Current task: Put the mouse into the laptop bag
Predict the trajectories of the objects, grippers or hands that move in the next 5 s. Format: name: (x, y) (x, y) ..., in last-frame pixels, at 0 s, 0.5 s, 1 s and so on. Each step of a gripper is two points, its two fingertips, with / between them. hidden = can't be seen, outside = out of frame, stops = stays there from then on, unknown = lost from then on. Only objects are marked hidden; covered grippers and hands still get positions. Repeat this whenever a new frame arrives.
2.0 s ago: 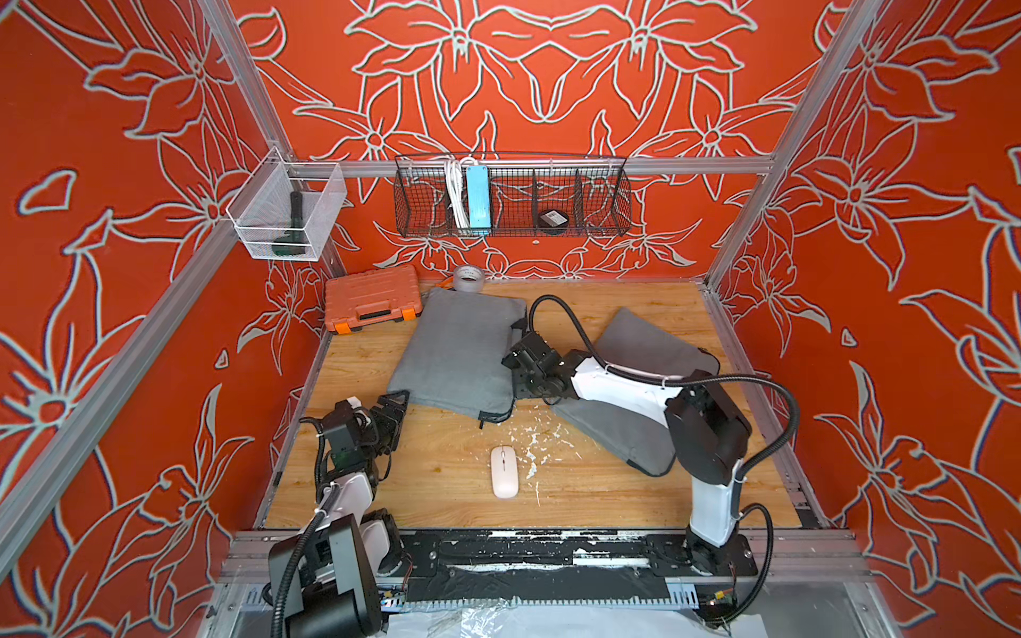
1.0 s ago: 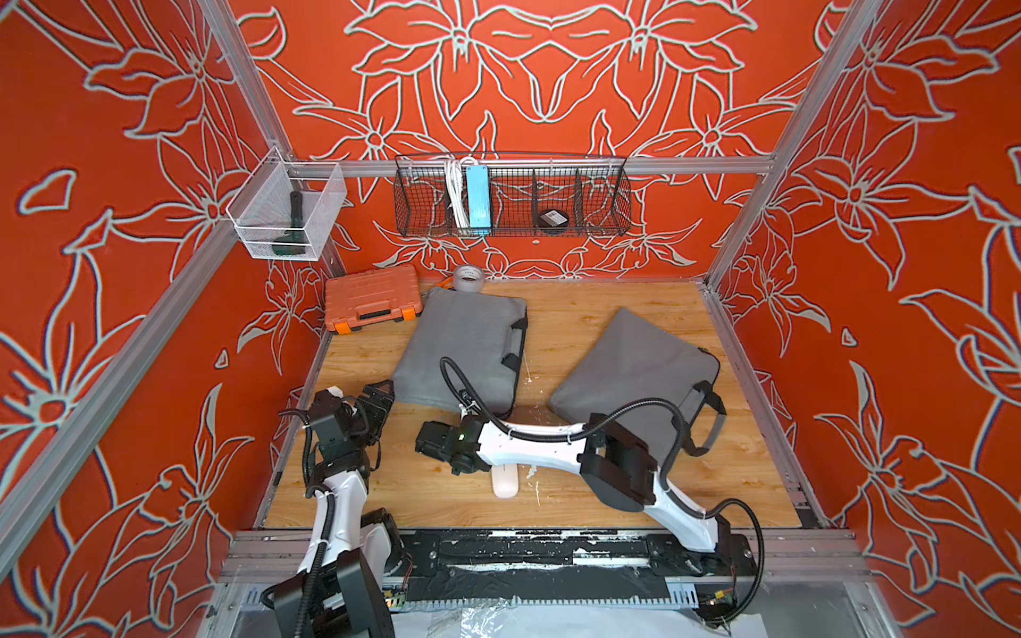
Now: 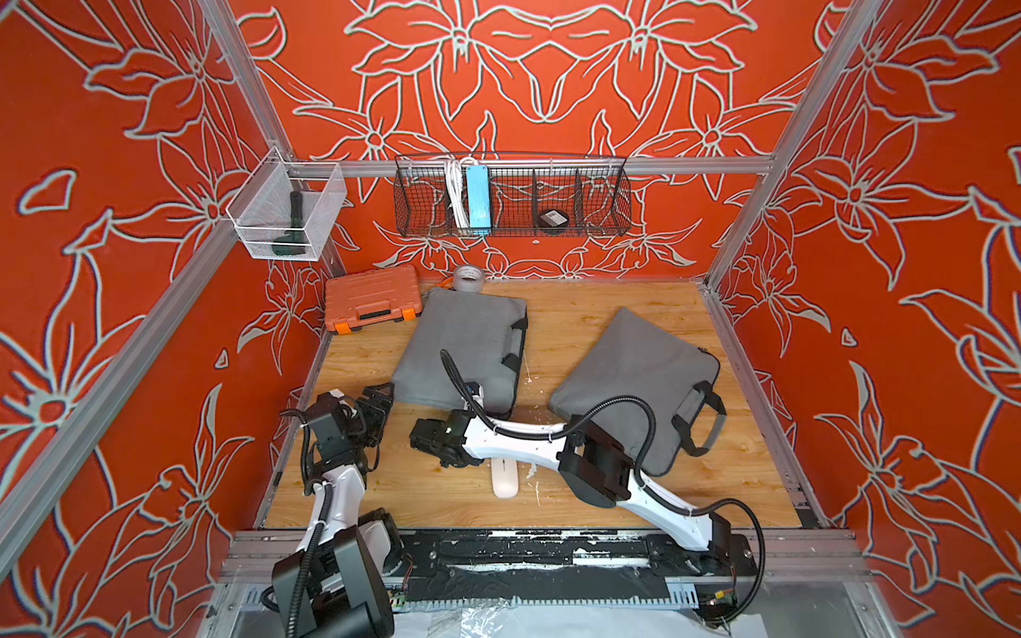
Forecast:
gray laptop sleeve with short handles: (461, 351) (458, 352) (448, 354) (451, 354) (450, 355) (441, 354) (437, 355) (437, 356) (435, 357) (430, 361) (442, 364)
robot's left gripper: (385, 412)/(393, 385) (403, 419)/(406, 393) (415, 419)/(417, 398) (419, 409)/(419, 408) (413, 407)/(414, 407) (415, 427)/(417, 403) (420, 428)/(422, 409) (420, 421)/(421, 420) (408, 419)/(408, 418) (389, 425)/(390, 419) (376, 435)/(379, 403)
robot's right gripper: (489, 426)/(489, 426) (478, 431)/(479, 431) (453, 438)/(453, 438) (464, 442)/(465, 441) (489, 434)/(490, 433) (462, 433)/(462, 433) (437, 444)/(437, 444) (451, 436)/(451, 436) (490, 402)/(490, 402) (521, 382)/(521, 382) (532, 395)/(532, 395)

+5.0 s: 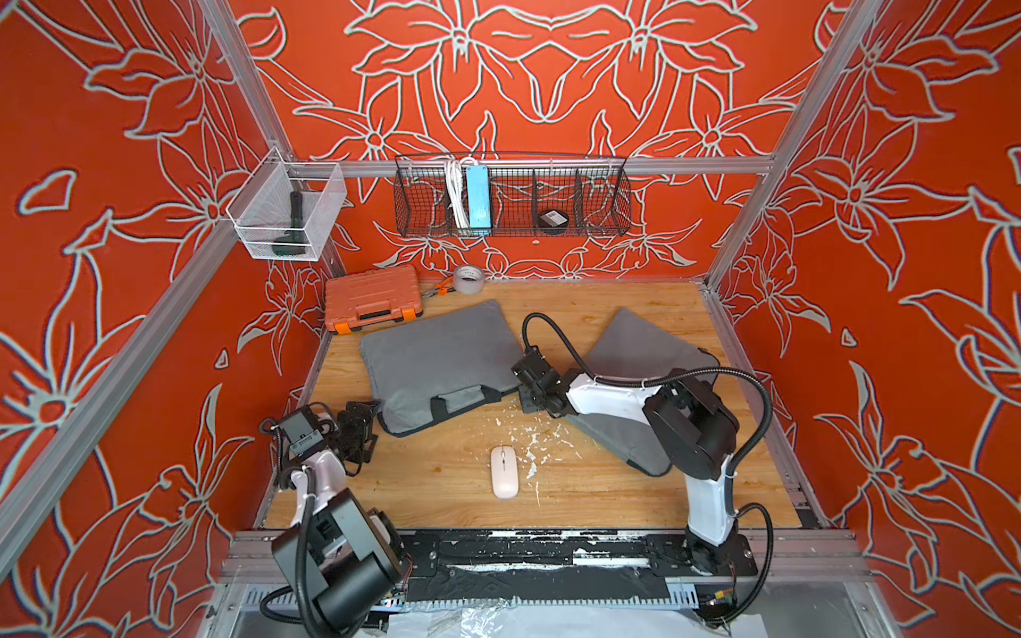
gray laptop sleeve with short handles: (442, 364) (439, 362) (426, 365) (424, 365) (423, 365) (418, 367) (411, 369) stops
robot's left gripper: (376, 435)/(379, 403) (395, 438)/(401, 403) (441, 439)/(448, 407) (447, 439)/(454, 412) (450, 422)/(450, 421) (443, 421)/(444, 420) (442, 419)/(442, 419) (444, 435)/(452, 408) (463, 434)/(468, 417) (462, 427)/(463, 425) (454, 434)/(464, 406)
robot's right gripper: (532, 395)/(532, 395) (506, 419)/(506, 419) (478, 435)/(479, 435) (473, 441)/(474, 441) (474, 444)/(474, 444) (491, 436)/(492, 436) (490, 423)/(490, 422) (494, 419)/(495, 419) (476, 433)/(477, 433) (482, 423)/(483, 423) (491, 402)/(491, 402)

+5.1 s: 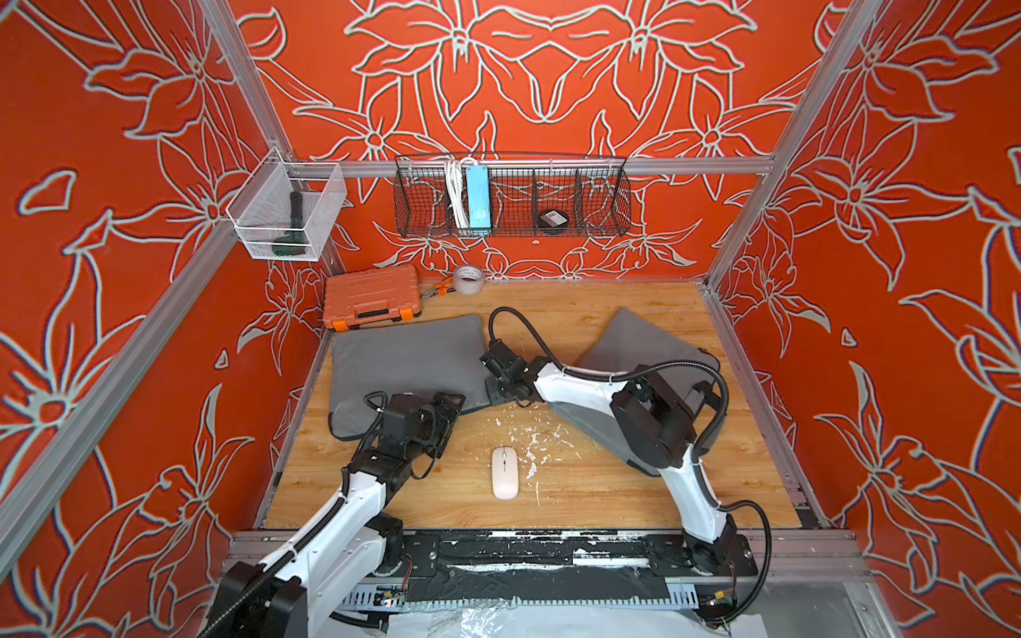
gray laptop bag with loop handle: (635, 389) (635, 389) (635, 389) (635, 389) (634, 389) (617, 377) (590, 359) (582, 352) (577, 351) stops
robot's left gripper: (451, 429)/(463, 398) (424, 406)/(440, 380) (437, 405)/(457, 382) (437, 395)/(456, 373) (444, 381)/(460, 362) (468, 381)/(488, 365) (488, 360)/(507, 343) (469, 334)/(486, 315) (472, 372)/(489, 347) (496, 388)/(515, 369) (518, 398)/(532, 387)
robot's right gripper: (497, 390)/(497, 390) (492, 355)/(507, 350) (558, 359)/(598, 356) (647, 394)/(686, 413) (666, 415)/(698, 444) (623, 400)/(650, 421) (594, 394)/(621, 412) (578, 389)/(603, 403) (541, 409)/(569, 416) (638, 356)/(669, 377) (636, 367)/(658, 389)

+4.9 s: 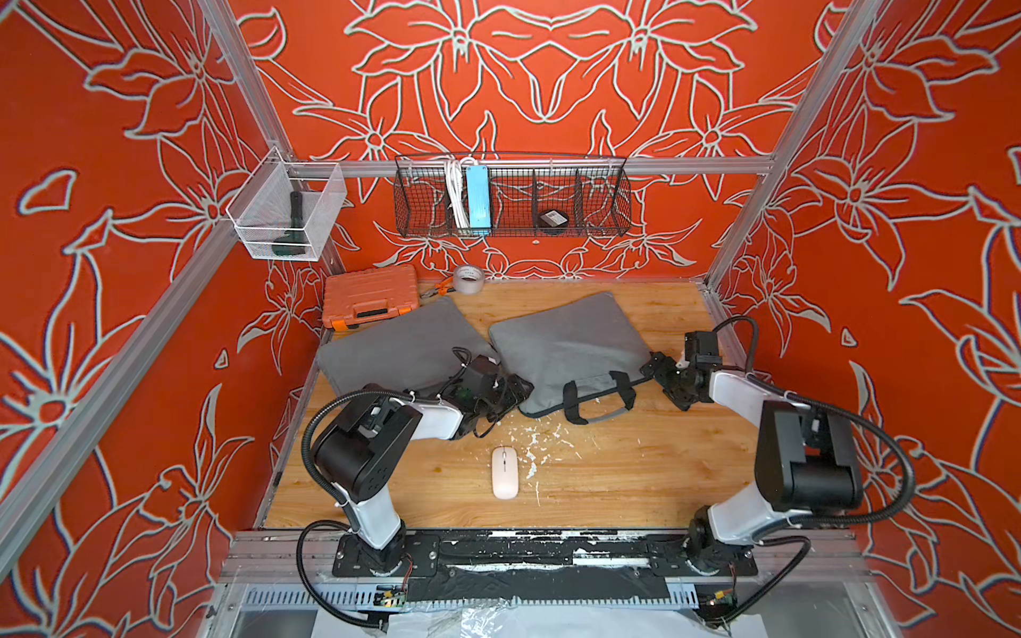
robot's left gripper: (515, 401)/(533, 387) (526, 381)/(534, 377) (493, 400)/(518, 381) (525, 400)/(543, 388) (527, 364)/(531, 362) (515, 371)/(541, 362) (526, 380)/(550, 370) (531, 382)/(554, 372) (541, 384)/(542, 384) (531, 373)/(532, 372) (531, 373)/(532, 372)
robot's right gripper: (641, 369)/(665, 393) (635, 373)/(637, 374) (631, 398)/(631, 399) (602, 413)/(604, 415) (613, 405)/(638, 419) (618, 406)/(642, 419) (614, 406)/(625, 410) (605, 412)/(608, 413) (595, 424)/(608, 428) (601, 431)/(618, 435) (577, 406)/(593, 409)

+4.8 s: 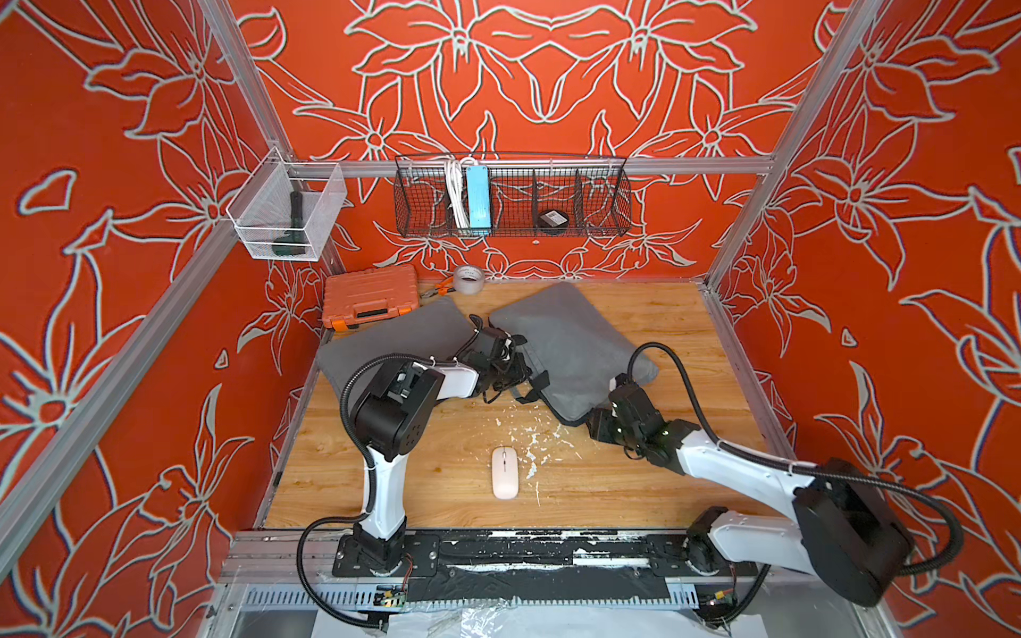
robot's right gripper: (587, 420)/(605, 424) (577, 405)/(586, 406) (580, 415)/(583, 415) (560, 429)/(575, 428) (584, 432)/(604, 433) (583, 437)/(601, 437) (577, 429)/(583, 429) (578, 431)/(593, 431) (579, 437)/(602, 437) (571, 432)/(587, 432) (572, 430)/(578, 430)

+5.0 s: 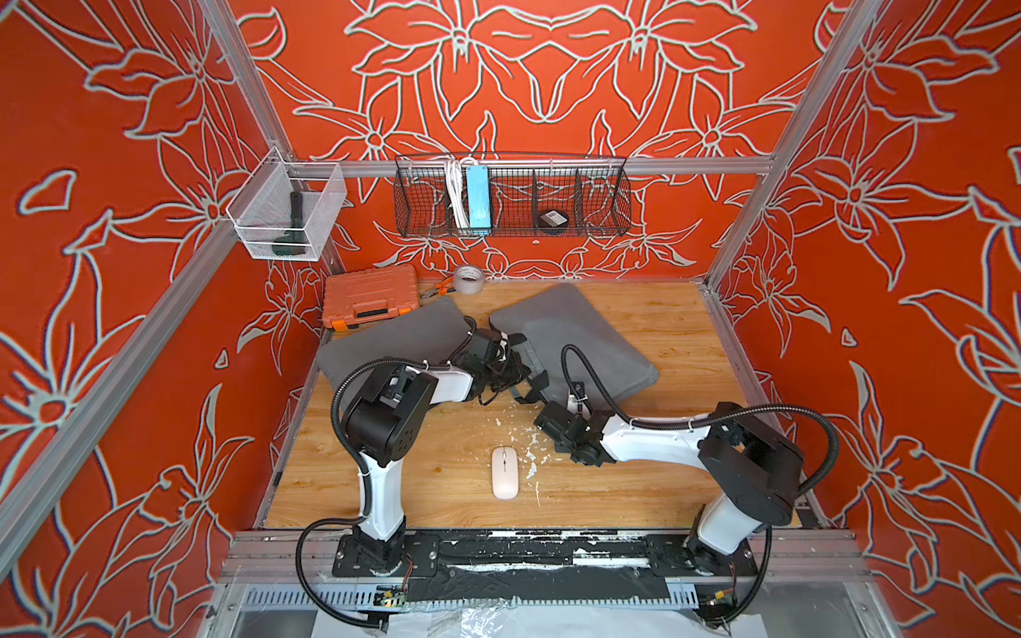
gray laptop bag with loop handle: (571, 352) (570, 351) (569, 351) (568, 351) (570, 355) (569, 359) (581, 358) (603, 363) (618, 375) (625, 382) (629, 387)
robot's left gripper: (530, 372)/(530, 371) (530, 372)/(530, 372) (529, 372)/(529, 372) (529, 372)/(529, 372) (527, 377)/(527, 377) (529, 381)/(530, 381) (527, 389)/(547, 378) (513, 376)/(533, 365) (532, 388)/(546, 379) (547, 393)/(553, 389) (555, 390)/(555, 389)
robot's right gripper: (572, 430)/(578, 430) (579, 429)/(585, 430) (590, 431)/(600, 431) (587, 426)/(587, 426) (574, 440)/(575, 440) (548, 438)/(548, 438) (615, 421)/(615, 421) (669, 425)/(669, 425) (683, 437)/(684, 438) (691, 447)/(691, 448) (654, 449)/(654, 449)

